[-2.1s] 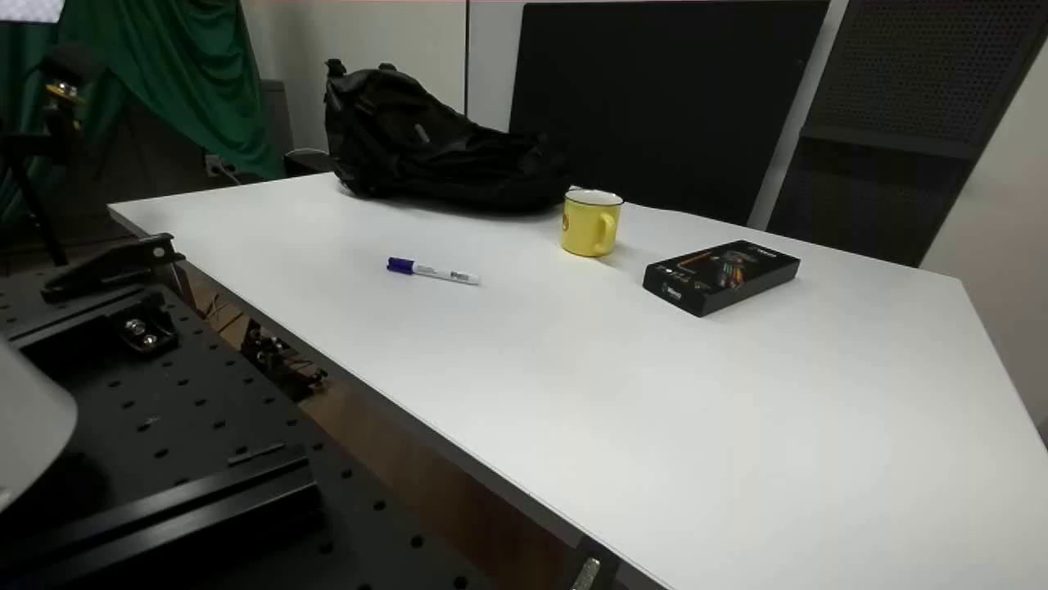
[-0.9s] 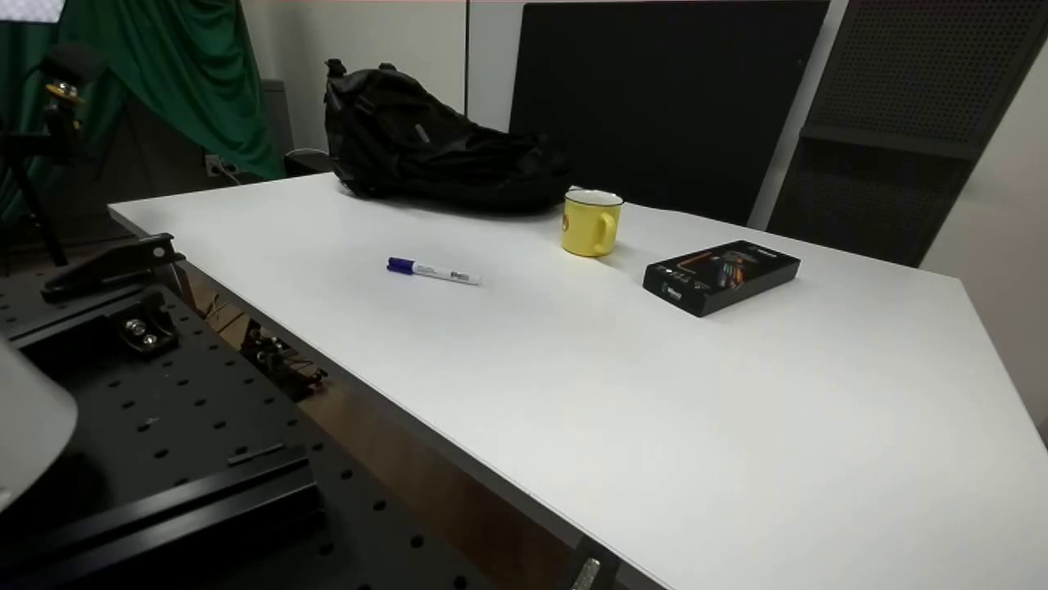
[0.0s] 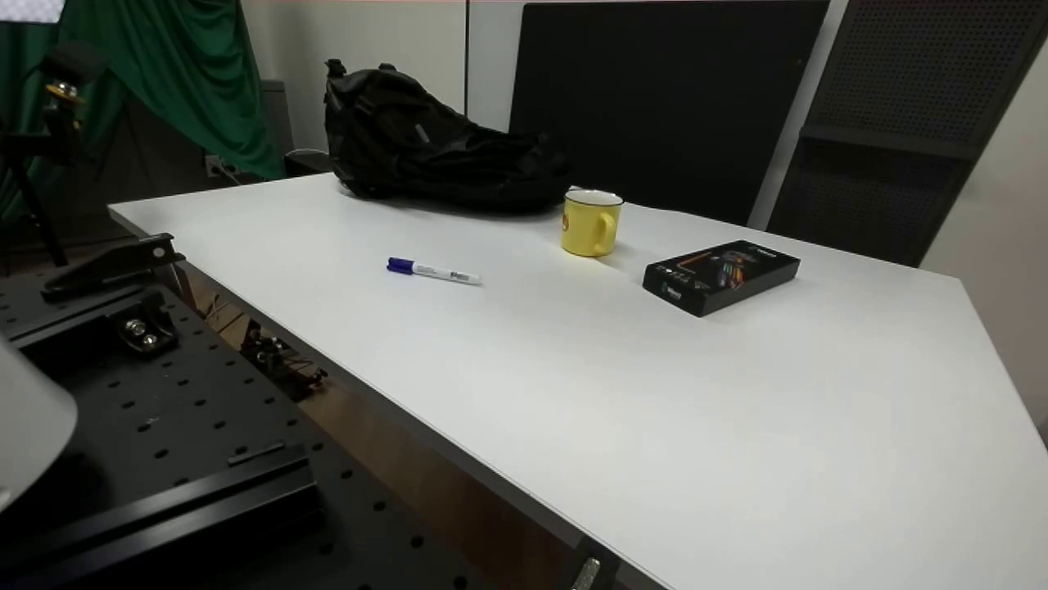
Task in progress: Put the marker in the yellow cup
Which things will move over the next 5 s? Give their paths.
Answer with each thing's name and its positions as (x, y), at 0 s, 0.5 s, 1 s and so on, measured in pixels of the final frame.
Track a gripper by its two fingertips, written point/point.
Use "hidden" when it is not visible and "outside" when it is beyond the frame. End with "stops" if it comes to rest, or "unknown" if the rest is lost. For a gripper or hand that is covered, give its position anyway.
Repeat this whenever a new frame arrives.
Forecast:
gripper: outside (618, 94)/(637, 82) (558, 139)/(579, 135) (516, 168)/(533, 163) (490, 187)/(505, 179) (463, 213)/(481, 199) (449, 230)/(470, 213) (456, 243)/(480, 225) (456, 247)/(481, 229) stops

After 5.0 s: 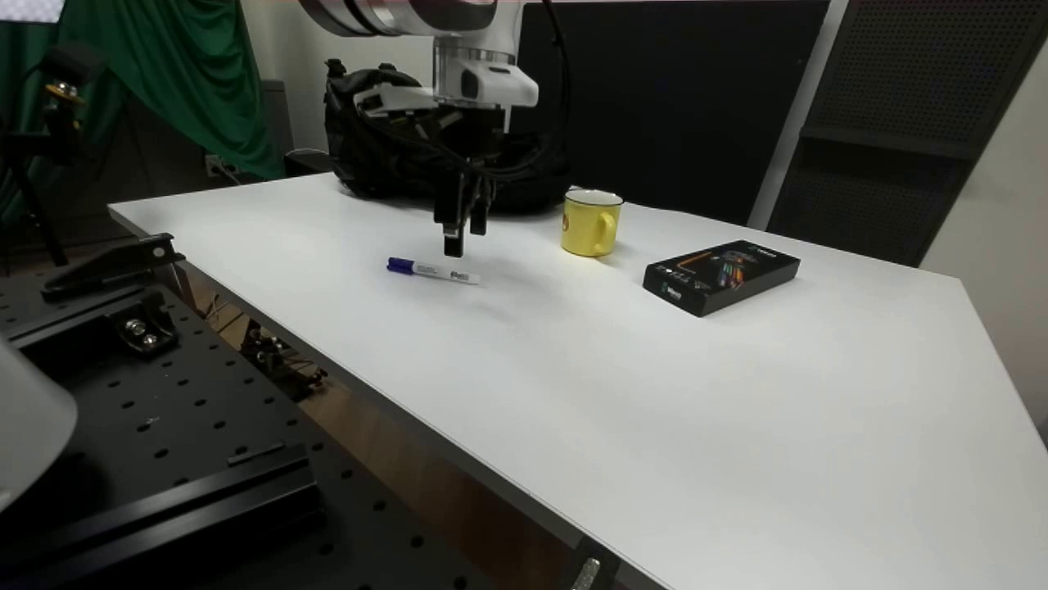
white marker with blue cap: (434, 272) (434, 272) (434, 272) (434, 272) (438, 271) (450, 268) (463, 264) (475, 261) (480, 265) stops
gripper: (457, 253)/(478, 233) (457, 267)/(476, 243) (452, 282)/(470, 257) (453, 289)/(470, 266) (464, 285)/(471, 274) (491, 287)/(492, 285) (529, 272)/(529, 272) (540, 261)/(540, 261) (528, 269)/(532, 262) (507, 270)/(519, 254) (497, 273)/(512, 255)

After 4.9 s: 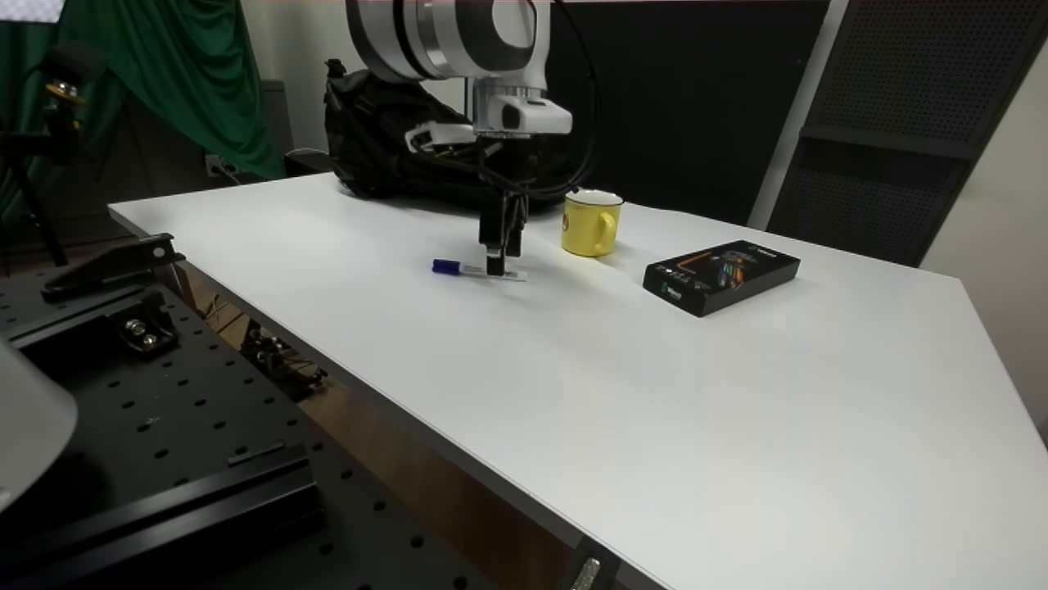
white marker with blue cap: (480, 272) (480, 272) (481, 270) (494, 262) (524, 242) (550, 205) (569, 161) (586, 142) (602, 154) (614, 167) (605, 192)
gripper: (498, 272)/(513, 255) (499, 281)/(508, 267) (504, 278)/(507, 273) (512, 275)/(514, 271) (549, 246)/(550, 242) (574, 207)/(572, 203) (593, 151)/(590, 149) (605, 123)/(602, 119) (625, 144)/(623, 139) (634, 159)/(632, 154) (636, 166)/(632, 160)

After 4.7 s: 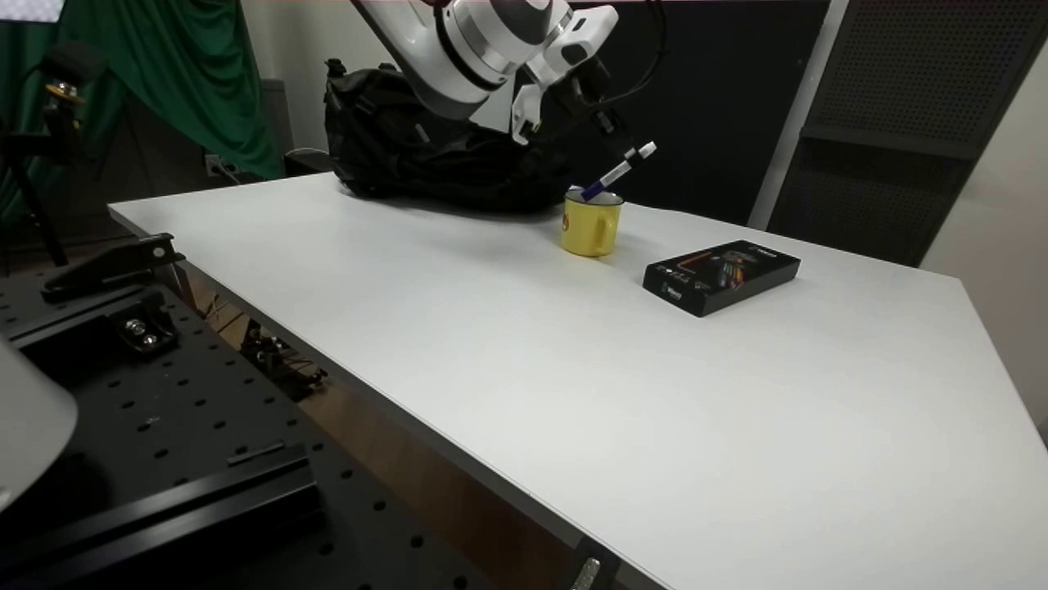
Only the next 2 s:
white marker with blue cap: (617, 172) (594, 209) stops
gripper: (636, 161)/(633, 157) (635, 169)/(629, 158) (627, 166)/(616, 150) (599, 151)/(577, 138) (559, 140)/(526, 125)

